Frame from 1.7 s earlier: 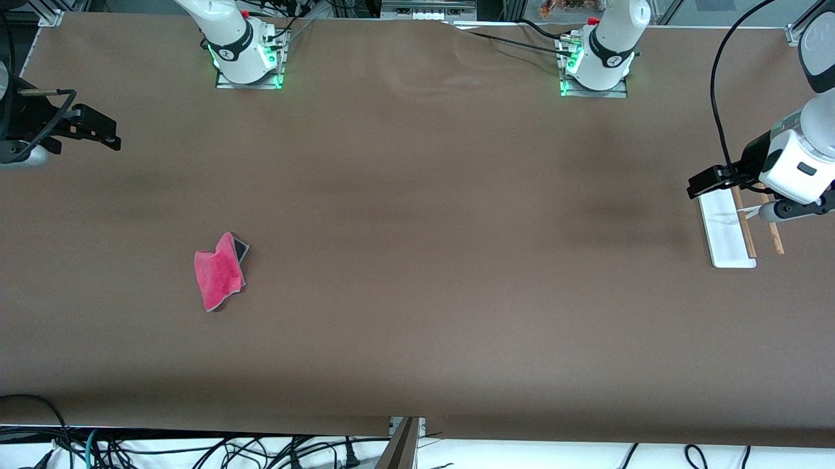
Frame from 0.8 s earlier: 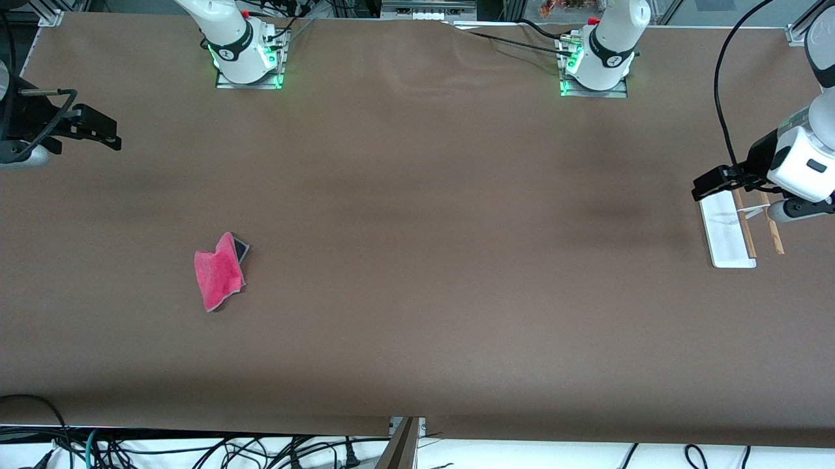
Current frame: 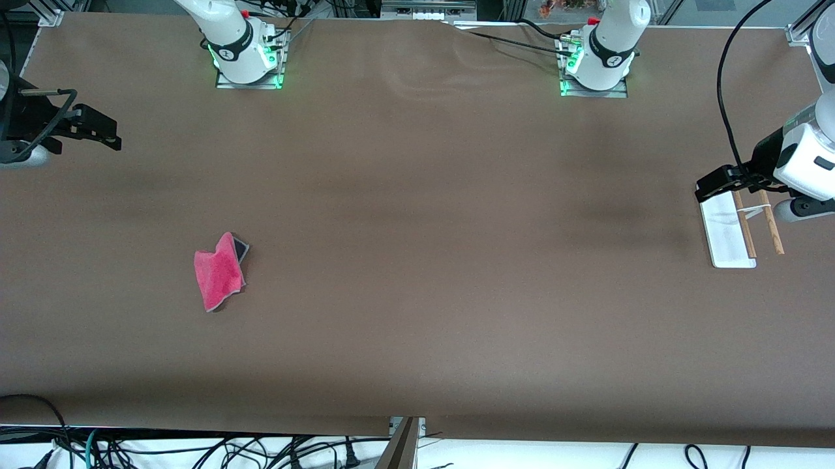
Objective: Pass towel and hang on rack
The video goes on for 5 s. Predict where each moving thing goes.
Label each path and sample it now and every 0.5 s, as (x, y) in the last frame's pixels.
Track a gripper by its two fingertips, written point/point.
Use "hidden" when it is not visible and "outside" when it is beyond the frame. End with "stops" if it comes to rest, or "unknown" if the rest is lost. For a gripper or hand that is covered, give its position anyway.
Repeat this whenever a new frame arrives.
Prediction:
robot's right gripper: (62, 149)/(117, 146) (63, 150)/(118, 146) (63, 151)/(118, 148) (67, 163)/(122, 159) (84, 186)/(137, 181) (101, 214)/(152, 209) (144, 256)/(188, 250) (172, 292)/(211, 288) (184, 301)/(220, 298) (197, 303)/(219, 301) (207, 305)/(208, 304)

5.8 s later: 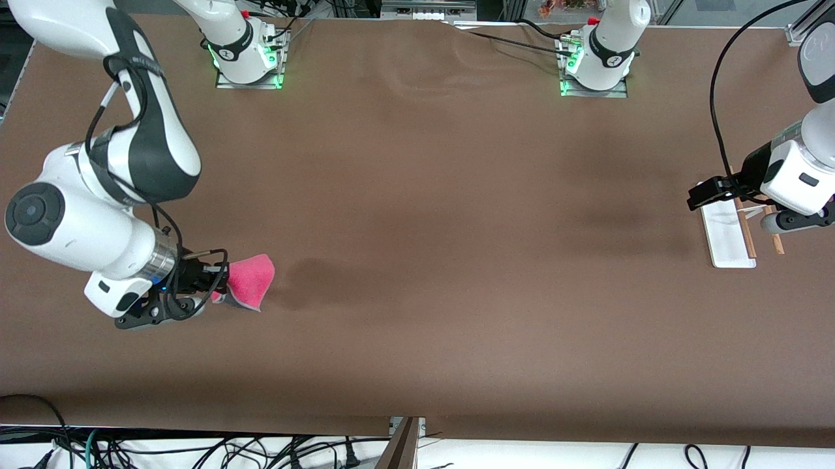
pink and grey towel: (244, 281) (289, 250) (355, 226) (403, 211) (432, 195) stops
robot's left gripper: (692, 206)/(738, 197) (691, 207)/(737, 198) (684, 208)/(730, 199) (656, 200)/(704, 204) (632, 189)/(675, 202) (602, 196)/(635, 225) (555, 203)/(579, 239) (499, 205)/(515, 243) (466, 205)/(480, 246) (462, 212)/(476, 251) (460, 215)/(471, 247)
robot's right gripper: (220, 290)/(221, 290) (265, 257)/(267, 257) (340, 226)/(342, 225) (395, 207)/(396, 207) (433, 190)/(435, 190) (441, 187)/(442, 187) stops

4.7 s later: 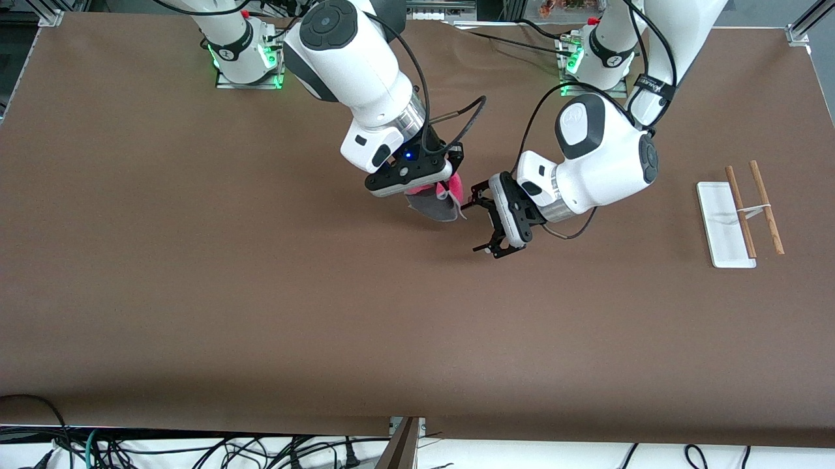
pink and grey towel: (436, 197) (436, 197) (434, 195) (436, 197) (436, 197) (436, 197) (435, 197) (433, 196) (437, 198) (474, 210) (595, 225)
robot's left gripper: (462, 213)/(476, 251) (457, 216)/(466, 243) (455, 211)/(462, 236) (496, 200)/(502, 231) (476, 176)/(480, 208) (461, 164)/(469, 205) (450, 164)/(458, 200) (449, 182)/(451, 189) (463, 196)/(463, 197) (497, 208)/(497, 209) (602, 212)/(603, 213)
robot's right gripper: (444, 189)/(445, 188) (444, 189)/(446, 189) (444, 189)/(446, 189) (444, 190)/(446, 189) (445, 190)/(447, 189) (445, 190)/(447, 189) (445, 190)/(447, 189) (445, 190)/(447, 189) (445, 190)/(447, 190) (435, 194)/(451, 190) (394, 215)/(440, 207)

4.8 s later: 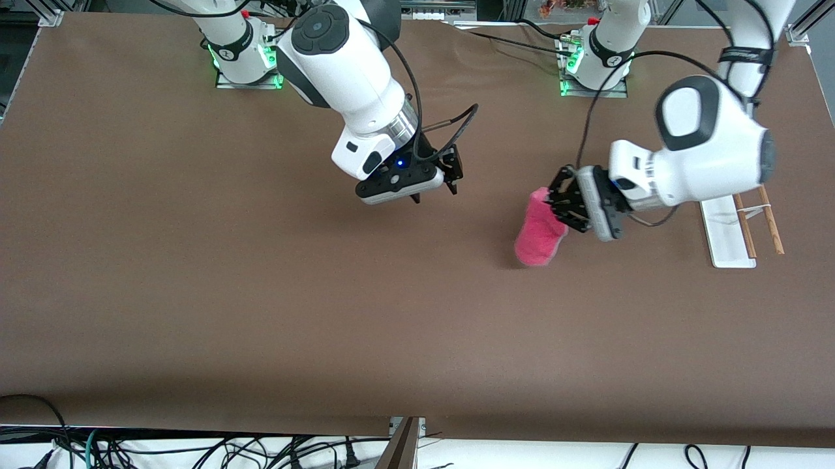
pink and grey towel: (541, 228) (652, 222) (715, 218) (750, 212) (758, 203) (759, 201) (750, 203) (742, 206) stops
robot's left gripper: (537, 209)/(538, 211) (672, 205)/(673, 206) (750, 200)/(751, 201) (780, 189)/(780, 190) (799, 181)/(799, 182) (804, 181)/(804, 182) (804, 170)/(811, 192) (830, 162)/outside outside outside (790, 154)/(831, 162)
robot's right gripper: (419, 201)/(452, 193) (355, 233)/(400, 230) (259, 265)/(304, 274) (124, 239)/(171, 254) (38, 180)/(91, 196) (26, 179)/(83, 184) (32, 181)/(88, 184) stops

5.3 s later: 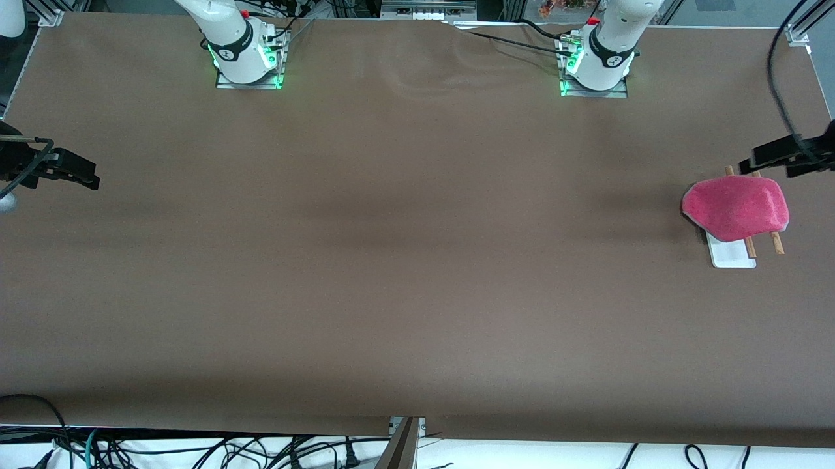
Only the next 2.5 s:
robot's left gripper: (743, 170)/(787, 172) (681, 181)/(728, 183) (671, 184)/(719, 184) (690, 179)/(743, 174) stops

